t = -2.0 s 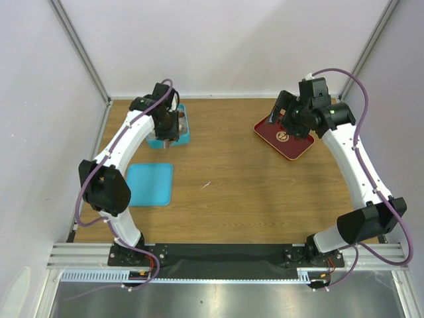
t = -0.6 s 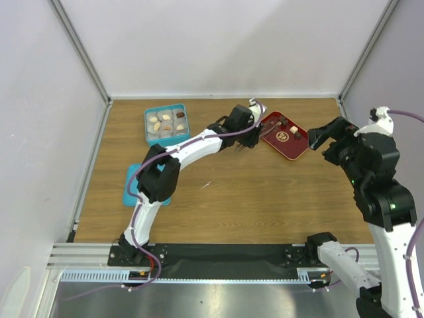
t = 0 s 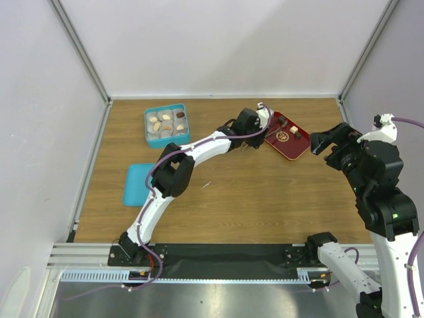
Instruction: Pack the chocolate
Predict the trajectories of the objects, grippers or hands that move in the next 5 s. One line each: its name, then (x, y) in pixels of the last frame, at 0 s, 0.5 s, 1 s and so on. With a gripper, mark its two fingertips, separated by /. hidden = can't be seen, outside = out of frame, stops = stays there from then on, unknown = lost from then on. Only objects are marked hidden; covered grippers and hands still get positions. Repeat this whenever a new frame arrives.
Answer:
metal tongs: (264, 133) (266, 132) (268, 131) (270, 131) (269, 133) (267, 131) (255, 107) (190, 118) (161, 132) stops
robot's left gripper: (257, 138)/(263, 142) (260, 134)/(267, 139) (262, 134)/(268, 139) (264, 134)/(270, 139) (263, 135)/(268, 139) (262, 143)/(265, 146) (254, 109)/(259, 111) (177, 126)/(182, 126) (158, 141)/(163, 141) (159, 144)/(165, 144) (159, 146)/(165, 145)
robot's right gripper: (313, 134)/(333, 145) (313, 133)/(334, 145) (312, 132)/(333, 144) (313, 132)/(335, 144) (318, 130)/(339, 142) (319, 130)/(340, 142) (308, 130)/(330, 142) (294, 128)/(315, 139) (289, 132)/(310, 143) (289, 130)/(310, 142) (290, 128)/(311, 139)

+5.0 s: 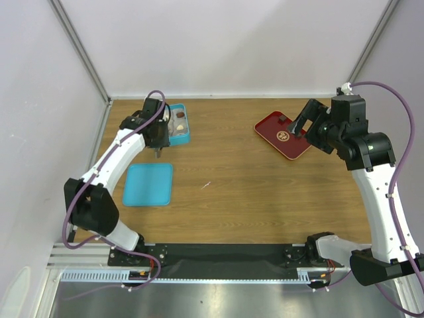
metal tongs: (161, 134) (162, 134) (173, 128) (217, 125) (259, 145) (272, 145) (277, 145) stops
robot's left gripper: (159, 146)/(165, 145) (158, 147)/(165, 146) (159, 136)/(167, 135) (222, 129)/(229, 130) (260, 150)/(266, 154) (267, 149)/(274, 154) (272, 148)/(279, 153) (272, 153)/(279, 158) (274, 149)/(281, 154) (273, 152)/(279, 156) (269, 149)/(275, 153)
robot's right gripper: (290, 128)/(311, 139) (290, 127)/(311, 139) (291, 126)/(312, 138) (301, 141)/(322, 152) (320, 144)/(341, 156) (322, 147)/(344, 158) (326, 147)/(348, 159) stops

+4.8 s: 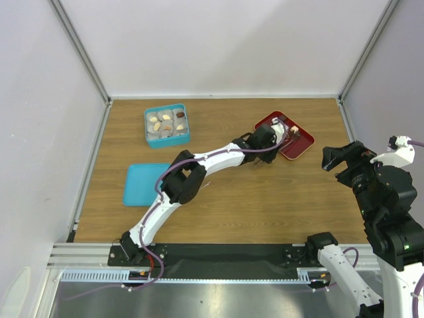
robot's left gripper: (269, 153)/(275, 157) (270, 143)/(276, 148) (271, 142)/(278, 146) (271, 147)/(278, 152) (274, 149)/(280, 154) (276, 148)/(282, 153) (275, 151)/(281, 155) (275, 151)/(280, 155) (271, 146)/(276, 150) (269, 144)/(275, 149) (270, 151)/(276, 156)

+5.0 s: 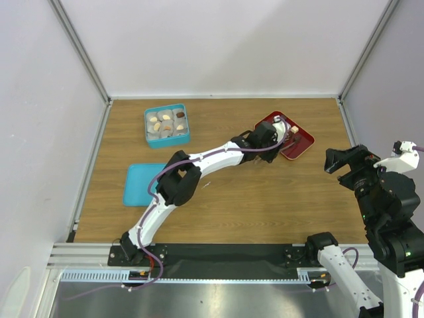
metal tongs: (276, 146) (279, 146) (278, 147) (276, 148) (264, 137) (239, 122) (198, 118) (174, 128) (150, 138) stops
dark chocolate piece: (297, 139) (298, 138) (299, 138) (296, 138) (283, 125) (254, 107) hidden hidden hidden hidden hidden
robot's left gripper: (270, 151)/(276, 156) (274, 150)/(280, 155) (274, 152)/(279, 156) (271, 155)/(275, 159) (272, 144)/(277, 148) (241, 128)/(247, 130) (177, 124)/(184, 124) (160, 140)/(167, 139) (147, 148)/(155, 147) stops
robot's right gripper: (329, 149)/(352, 161) (329, 149)/(352, 161) (330, 149)/(353, 161) (330, 148)/(352, 161) (329, 147)/(351, 159) (313, 140)/(335, 151) (305, 133)/(328, 143) (297, 135)/(320, 145) (296, 132)/(319, 142) stops

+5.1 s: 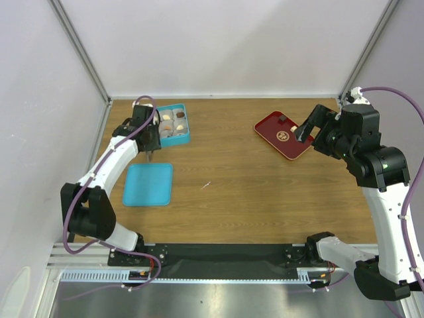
metal tongs: (151, 138) (159, 127) (195, 132) (213, 167) (222, 169) stops
blue box lid: (148, 184) (148, 184) (148, 184) (148, 184) (148, 184) (148, 184) (148, 184) (151, 180) (157, 172) (181, 144) (204, 156)
robot's left gripper: (148, 148)/(156, 147) (152, 132)/(160, 130) (197, 137)/(204, 137) (210, 175)/(220, 175) (212, 176)/(228, 176) (187, 155)/(206, 155) (163, 185)/(176, 184) (175, 184)/(178, 184) (178, 169)/(178, 169) (195, 143)/(195, 143) (211, 162)/(211, 162)
robot's right gripper: (297, 131)/(320, 141) (297, 127)/(319, 138) (297, 129)/(319, 141) (297, 148)/(317, 160) (297, 158)/(317, 170) (290, 158)/(309, 168) (284, 160)/(302, 168) (281, 158)/(297, 166) (252, 145)/(269, 150) (230, 122)/(241, 119) (235, 138)/(237, 116)

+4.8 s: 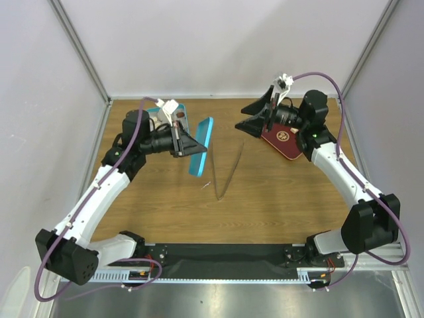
blue box lid: (201, 146) (210, 174) (210, 177) (208, 170) (201, 154) (187, 140) (187, 121) (198, 83) (203, 65) (187, 100) (184, 104)
robot's left gripper: (207, 149)/(207, 149) (213, 176)/(213, 176) (212, 180)/(212, 180) (211, 176)/(211, 176) (167, 111)/(184, 109) (141, 118)/(154, 110) (148, 108)/(163, 106) (142, 112)/(163, 119) (123, 98)/(142, 94) (127, 114)/(140, 105) (128, 110)/(140, 103)
robot's right gripper: (235, 125)/(241, 111) (240, 151)/(236, 126) (225, 167)/(216, 146) (221, 163)/(220, 161) (218, 152)/(217, 149) (203, 132)/(202, 129) (215, 113)/(214, 110) (221, 92)/(221, 89) (217, 62)/(217, 61) (194, 102)/(195, 103) (196, 101)/(196, 102)

